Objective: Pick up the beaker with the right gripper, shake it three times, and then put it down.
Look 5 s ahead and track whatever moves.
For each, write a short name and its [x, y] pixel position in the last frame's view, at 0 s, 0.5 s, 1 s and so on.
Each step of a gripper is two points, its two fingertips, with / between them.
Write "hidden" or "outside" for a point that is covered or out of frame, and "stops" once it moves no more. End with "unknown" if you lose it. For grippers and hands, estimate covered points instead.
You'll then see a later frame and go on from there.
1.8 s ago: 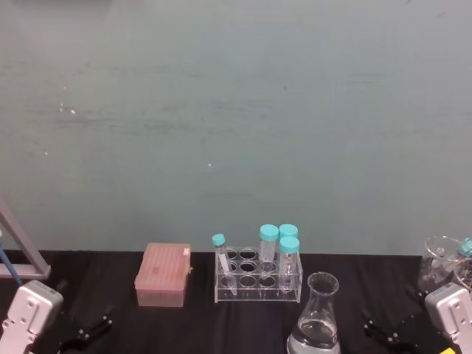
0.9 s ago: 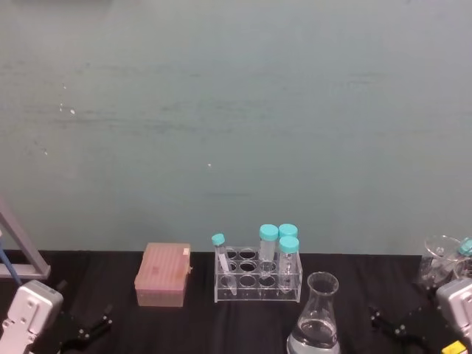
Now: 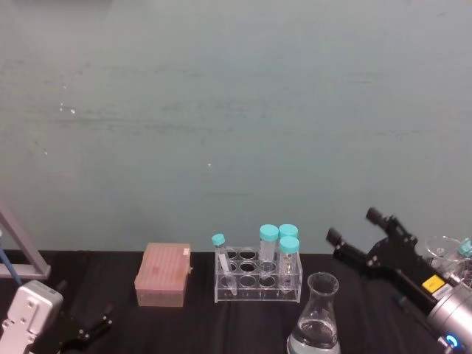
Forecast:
glass conical flask with liquid: [316, 323] [316, 323] [316, 323] [316, 323] [316, 323] [316, 323] [316, 323] [315, 324] [315, 324] [324, 298] [312, 287]
robot's right gripper: [330, 237]/[368, 216] [316, 289]/[350, 269] [305, 315]/[339, 294] [300, 307]/[336, 287] [293, 306]/[329, 286] [292, 303]/[329, 284] [292, 303]/[328, 284] [299, 298]/[321, 287] [301, 297]/[318, 289] [311, 268]/[329, 259] [317, 247]/[332, 244]

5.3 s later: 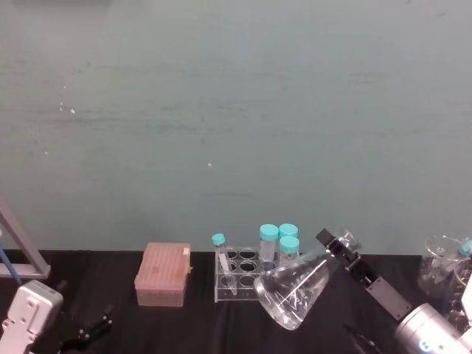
glass conical flask with liquid: [302, 284] [303, 294] [367, 275] [381, 266] [340, 295] [337, 302] [337, 305] [330, 305] [311, 305] [300, 300] [363, 284]
robot's right gripper: [321, 237]/[329, 245] [315, 247]/[326, 252] [343, 258]/[358, 239] [347, 255]/[361, 236] [321, 265]/[338, 254] [320, 273]/[337, 263] [320, 272]/[337, 262] [320, 272]/[337, 261] [312, 264]/[326, 261] [317, 253]/[324, 262] [337, 259]/[354, 244]

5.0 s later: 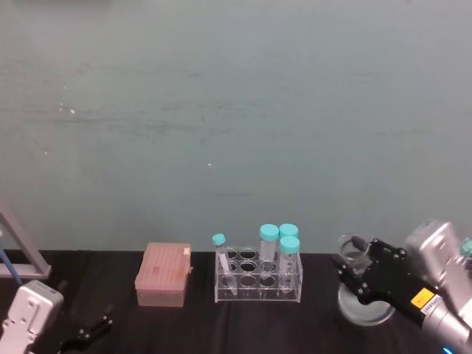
glass conical flask with liquid: [363, 284] [383, 265] [347, 284] [340, 295] [339, 297] [333, 299] [323, 299] [330, 289] [373, 282] [371, 279] [353, 287]
robot's right gripper: [337, 259]/[354, 244] [352, 259]/[364, 239] [337, 249]/[354, 240] [329, 261]/[346, 252] [329, 260]/[346, 252] [329, 260]/[346, 251] [333, 249]/[342, 255] [340, 246]/[349, 255] [350, 262]/[365, 244] [350, 257]/[365, 239] [343, 249]/[360, 242]

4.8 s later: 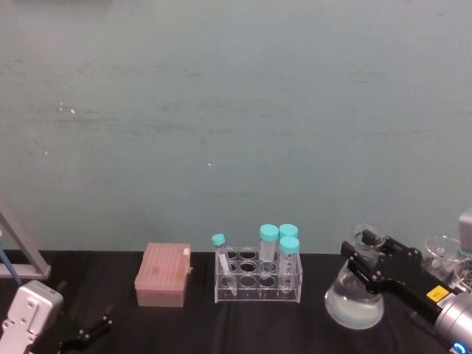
glass conical flask with liquid: [357, 282] [347, 294] [348, 292] [348, 291] [344, 300] [328, 302] [326, 308] [323, 313] [322, 315] [320, 317] [319, 319]
robot's right gripper: [346, 248]/[363, 239] [340, 256]/[357, 248] [340, 255]/[357, 247] [340, 254]/[357, 247] [335, 262]/[352, 255] [319, 266]/[335, 258] [314, 275]/[329, 267] [310, 282]/[326, 273] [307, 285]/[322, 276] stops

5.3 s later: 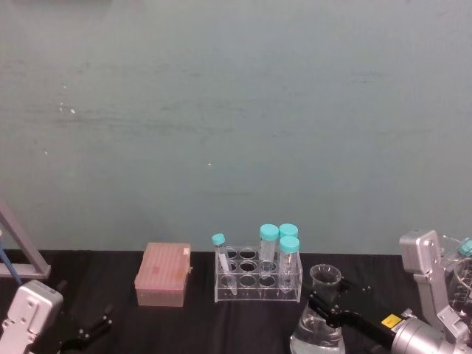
robot's right gripper: [306, 289]/[321, 280] [305, 292]/[321, 283] [306, 290]/[321, 282] [304, 289]/[320, 280] [303, 291]/[318, 282] [302, 291]/[318, 282] [302, 291]/[317, 282] [296, 293]/[322, 279] [293, 295]/[327, 276] [312, 250]/[348, 233] [392, 229]/[440, 222]

